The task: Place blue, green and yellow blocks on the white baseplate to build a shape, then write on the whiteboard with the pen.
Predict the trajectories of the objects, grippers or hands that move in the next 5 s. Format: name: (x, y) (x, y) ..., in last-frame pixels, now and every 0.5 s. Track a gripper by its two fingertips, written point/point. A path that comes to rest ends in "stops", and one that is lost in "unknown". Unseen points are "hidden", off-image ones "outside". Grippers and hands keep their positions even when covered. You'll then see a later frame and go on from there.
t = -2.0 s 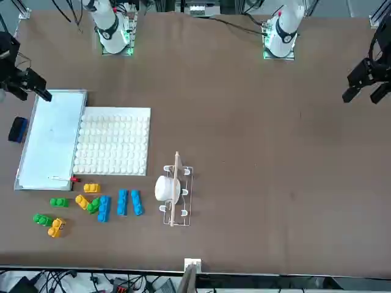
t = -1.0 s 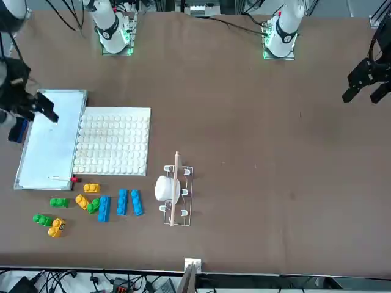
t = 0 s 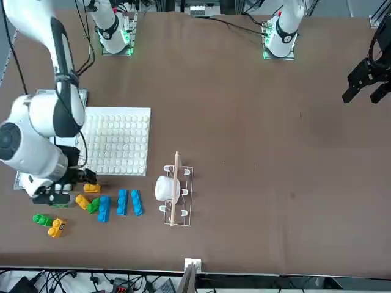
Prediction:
left gripper: (95, 183)/(75, 182) (115, 195)/(98, 195) (120, 200)/(103, 199) (127, 204)/(111, 203) (131, 204)/(116, 204) (132, 204)/(117, 203) (132, 204)/(117, 203) (130, 204)/(117, 203) stops

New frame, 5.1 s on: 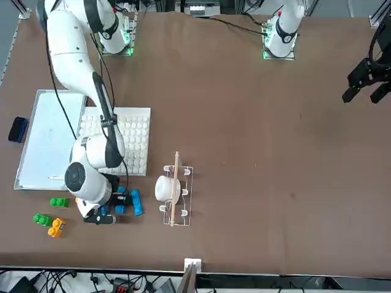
blue block: (121, 200) (111, 193) (101, 170) (101, 146) (105, 137) (109, 127) (112, 120) (115, 117) (117, 114) stops
left gripper: (128, 202)/(117, 201) (115, 195)/(106, 192) (104, 177)/(97, 167) (101, 154)/(98, 142) (101, 145)/(101, 133) (104, 134)/(105, 123) (106, 126)/(108, 116) (110, 122)/(111, 112) (112, 120)/(114, 110) stops

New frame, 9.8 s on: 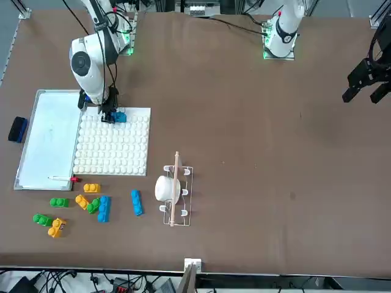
left gripper: (112, 122)/(113, 112) (112, 122)/(113, 112) (112, 122)/(114, 112) (113, 122)/(114, 111) (113, 123)/(114, 111) (108, 126)/(111, 108) (98, 138)/(98, 118) (89, 169)/(88, 147) (84, 192)/(79, 172) (82, 211)/(78, 191) (83, 221)/(80, 201)

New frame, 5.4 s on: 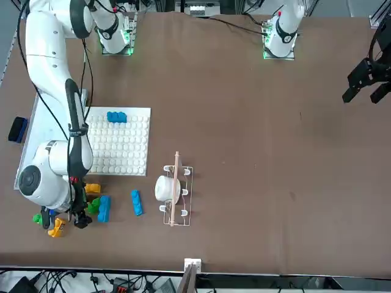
green block: (94, 205) (94, 205) (94, 205) (94, 205) (94, 205) (94, 203) (94, 197) (94, 192) (99, 177) (110, 151) (114, 134)
left gripper: (85, 225)/(82, 206) (89, 223)/(85, 204) (90, 221)/(86, 203) (91, 219)/(87, 202) (92, 217)/(88, 201) (94, 212)/(89, 200) (94, 206)/(89, 194) (95, 200)/(90, 189) (101, 182)/(95, 173) (114, 152)/(105, 146) (119, 132)/(109, 130)

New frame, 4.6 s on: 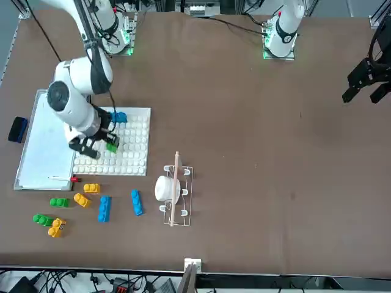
green block: (112, 144) (114, 131) (115, 128) (116, 128) (117, 128) (118, 128) (119, 128) stops
left gripper: (117, 144)/(108, 140) (120, 128)/(110, 126) (120, 126)/(111, 125) (122, 126)/(112, 125) (123, 126)/(113, 125) (124, 126)/(114, 125) (125, 126)/(114, 125) stops

